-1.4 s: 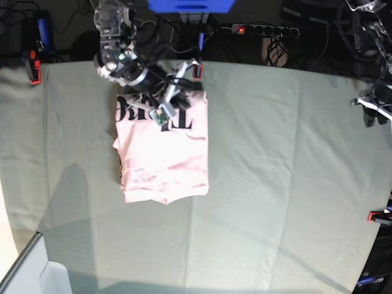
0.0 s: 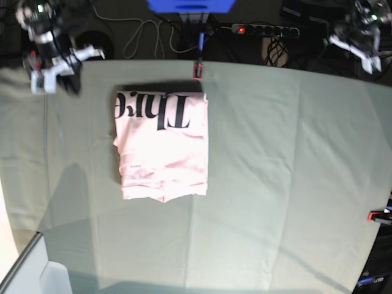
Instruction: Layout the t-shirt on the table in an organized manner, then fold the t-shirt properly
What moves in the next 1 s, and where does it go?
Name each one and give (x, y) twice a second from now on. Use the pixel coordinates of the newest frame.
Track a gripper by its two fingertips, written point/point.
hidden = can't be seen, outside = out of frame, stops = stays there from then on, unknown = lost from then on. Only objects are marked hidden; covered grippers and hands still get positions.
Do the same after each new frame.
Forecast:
robot's left gripper: (341, 46)/(338, 47) (286, 19)/(286, 19) (253, 24)/(253, 24)
robot's right gripper: (75, 84)/(74, 84) (105, 25)/(105, 25) (125, 17)/(124, 17)

